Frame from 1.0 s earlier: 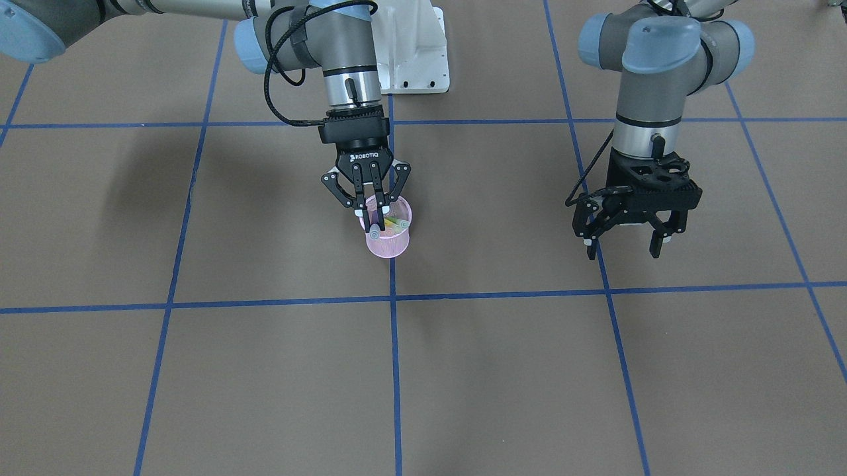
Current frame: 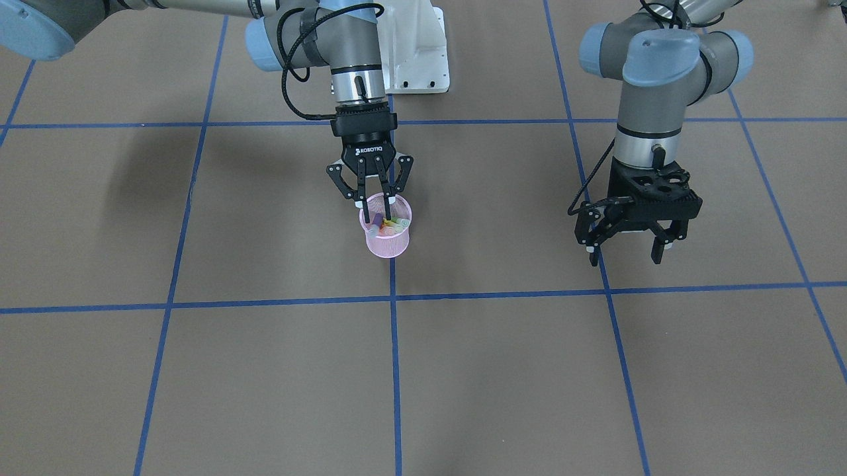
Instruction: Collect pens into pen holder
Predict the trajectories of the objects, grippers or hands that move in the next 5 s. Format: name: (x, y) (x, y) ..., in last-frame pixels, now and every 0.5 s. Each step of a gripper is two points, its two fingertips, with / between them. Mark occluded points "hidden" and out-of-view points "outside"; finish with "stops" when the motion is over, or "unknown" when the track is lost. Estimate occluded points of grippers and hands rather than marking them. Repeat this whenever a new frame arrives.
robot's left gripper: (652, 263)/(595, 264) (665, 268)/(606, 268) (725, 267)/(661, 260) (819, 253)/(748, 234) outside/(832, 208) outside outside outside stops
robot's right gripper: (385, 222)/(371, 224) (405, 204)/(352, 214) (331, 205)/(270, 211) (183, 212)/(111, 217) (7, 200)/outside outside outside outside outside outside outside

